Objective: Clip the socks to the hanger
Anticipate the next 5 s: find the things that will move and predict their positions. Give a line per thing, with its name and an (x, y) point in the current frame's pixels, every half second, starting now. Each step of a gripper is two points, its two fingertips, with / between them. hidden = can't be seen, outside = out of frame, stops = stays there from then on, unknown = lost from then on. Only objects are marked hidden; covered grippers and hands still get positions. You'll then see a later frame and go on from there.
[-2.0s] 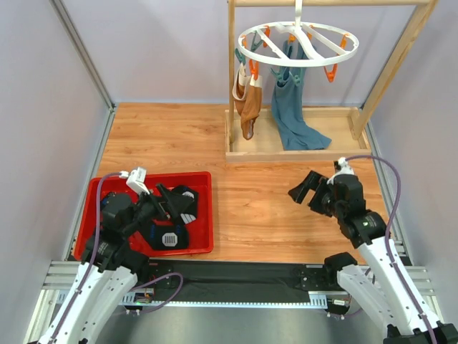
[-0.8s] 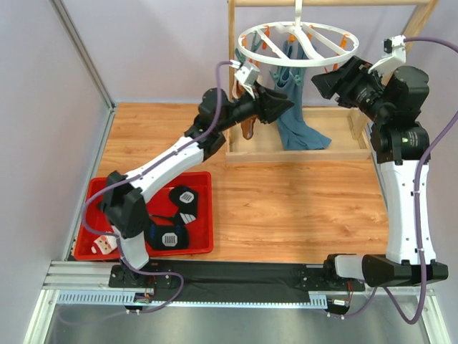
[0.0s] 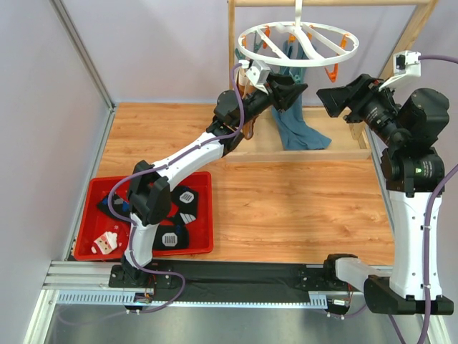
robot's left gripper: (300, 77)/(307, 84) (304, 78)/(306, 80) (302, 81)/(304, 83) (299, 82)/(301, 84) (299, 84)/(301, 85) (297, 83)/(299, 85) (259, 94)/(278, 104) (165, 188)/(189, 185) (133, 214)/(149, 197) (139, 210)/(148, 197) (144, 204)/(145, 202)
robot's right gripper: (319, 90)/(338, 91) (306, 79)/(324, 78) (296, 80)/(311, 74) (286, 79)/(303, 73) (285, 77)/(302, 73) (291, 72)/(292, 72) (299, 73)/(300, 73) (299, 76)/(300, 76) (297, 78)/(298, 77) stops

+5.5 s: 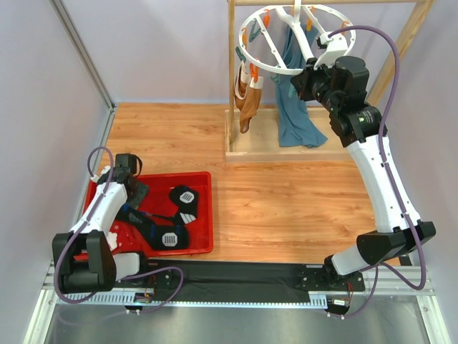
red sock: (160, 203) (160, 202) (165, 209) (166, 211) (166, 210) (166, 210) (165, 208) (178, 188) (240, 140) (259, 130) (271, 119)
black sock with white and blue marks: (179, 207) (179, 207) (189, 214) (191, 218) (190, 221) (190, 221) (190, 221) (182, 219) stops
robot's left gripper: (139, 204)/(144, 196) (145, 205)/(145, 204) (159, 195)/(159, 195) (161, 213)/(177, 203) (147, 203)/(153, 195) (145, 208)/(150, 201) (145, 201)/(145, 201) (171, 171)/(171, 171) (236, 122)/(236, 122) (260, 112)/(260, 112) (270, 99)/(270, 99)
robot's right gripper: (295, 79)/(296, 79) (295, 78)/(296, 78) (295, 79)/(296, 78) (295, 79)/(296, 79) (295, 79)/(295, 79) (294, 79)/(295, 79) (294, 79)/(295, 79) (292, 80)/(293, 80) (288, 81)/(289, 81) (285, 78)/(286, 78) (283, 79)/(283, 79)

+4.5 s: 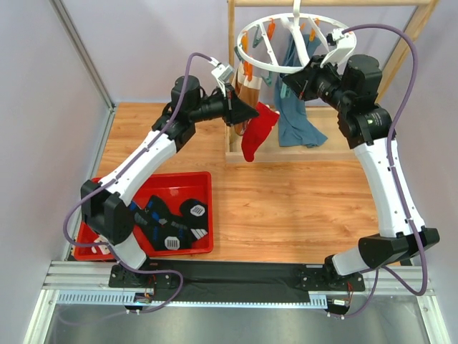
red sock: (258, 130) (270, 120) (274, 116) (275, 114) (274, 111) (276, 111) (285, 108) (287, 107) (285, 110) stops
robot's left gripper: (259, 113)/(259, 113) (269, 100)/(269, 100) (272, 98)/(272, 98) (274, 95)/(274, 95) (275, 93)/(275, 93) (275, 92)/(276, 94) (267, 100)/(275, 105) (278, 111)/(287, 117) (300, 116)/(309, 122) (288, 118)/(297, 125) (281, 122)/(289, 130)
robot's right gripper: (286, 78)/(286, 78) (283, 78)/(283, 78) (284, 79)/(285, 79) (285, 80)/(285, 80) (282, 81)/(288, 80) (277, 87)/(300, 84) (309, 91)/(330, 91) (324, 81)/(343, 80) (314, 81)/(335, 75) (304, 84)/(325, 76) (308, 79)/(328, 72)

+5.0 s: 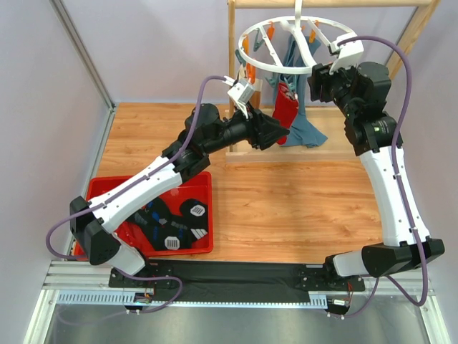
red sock: (286, 111) (293, 112) (300, 113) (292, 111) (284, 108) (277, 106) (283, 108) (289, 110) (292, 112) (284, 107) (278, 109)
robot's left gripper: (280, 122)/(289, 130) (281, 125)/(290, 134) (307, 109)/(317, 118) (308, 124)/(318, 133) (326, 100)/(343, 112) (315, 89)/(336, 100) (319, 78)/(336, 88) (329, 76)/(342, 86) (334, 79)/(337, 81) (327, 87)/(329, 88) (324, 82)/(326, 83)
robot's right gripper: (309, 78)/(328, 72) (320, 75)/(323, 74) (321, 77)/(329, 76) (325, 86)/(354, 86) (355, 77)/(375, 81) (347, 78)/(364, 79) (347, 79)/(365, 79) (346, 79)/(363, 78) (346, 81)/(360, 80) (332, 84)/(346, 80) (318, 88)/(335, 83)

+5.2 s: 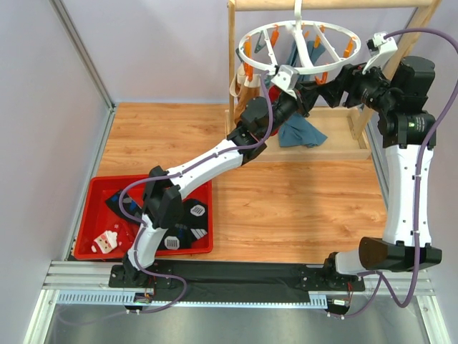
red sock: (276, 110) (278, 111) (279, 112) (280, 114) stops
black sock with white and blue marks: (180, 218) (180, 218) (180, 218) (180, 218) (180, 218) (180, 218) (180, 218) (180, 218) (182, 215) (184, 208) (181, 211)
robot's left gripper: (322, 83)/(324, 84) (323, 87)/(325, 88) (322, 87)/(324, 89) (316, 85)/(329, 93) (260, 121)/(269, 127) (163, 190)/(173, 187) (149, 205)/(158, 196) (154, 201)/(161, 193) (157, 202)/(158, 202) (172, 175)/(172, 175) (160, 189)/(179, 183)
robot's right gripper: (318, 87)/(336, 82) (319, 82)/(337, 76) (309, 82)/(324, 78) (320, 78)/(320, 78) (321, 79)/(322, 79) (321, 81)/(322, 81) stops

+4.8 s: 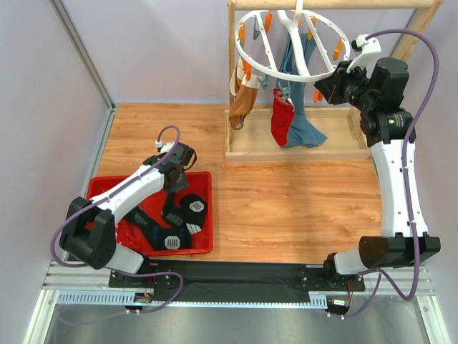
red sock: (283, 117) (279, 116) (280, 117) (278, 116) (279, 116) (277, 115) (276, 113) hidden (279, 109) stops
black sock with white and blue marks: (184, 211) (179, 212) (179, 212) (180, 211) (187, 197) (226, 171) (289, 160) (292, 148) (287, 146) (287, 144) (292, 143)
robot's left gripper: (172, 189)/(180, 187) (149, 193)/(164, 184) (149, 205)/(160, 195) (155, 202)/(156, 201) (173, 171)/(173, 171) (244, 146)/(244, 146) (293, 138)/(293, 138) (301, 119)/(301, 119) (298, 124)/(298, 124) (303, 113)/(303, 113) (305, 115)/(305, 115)

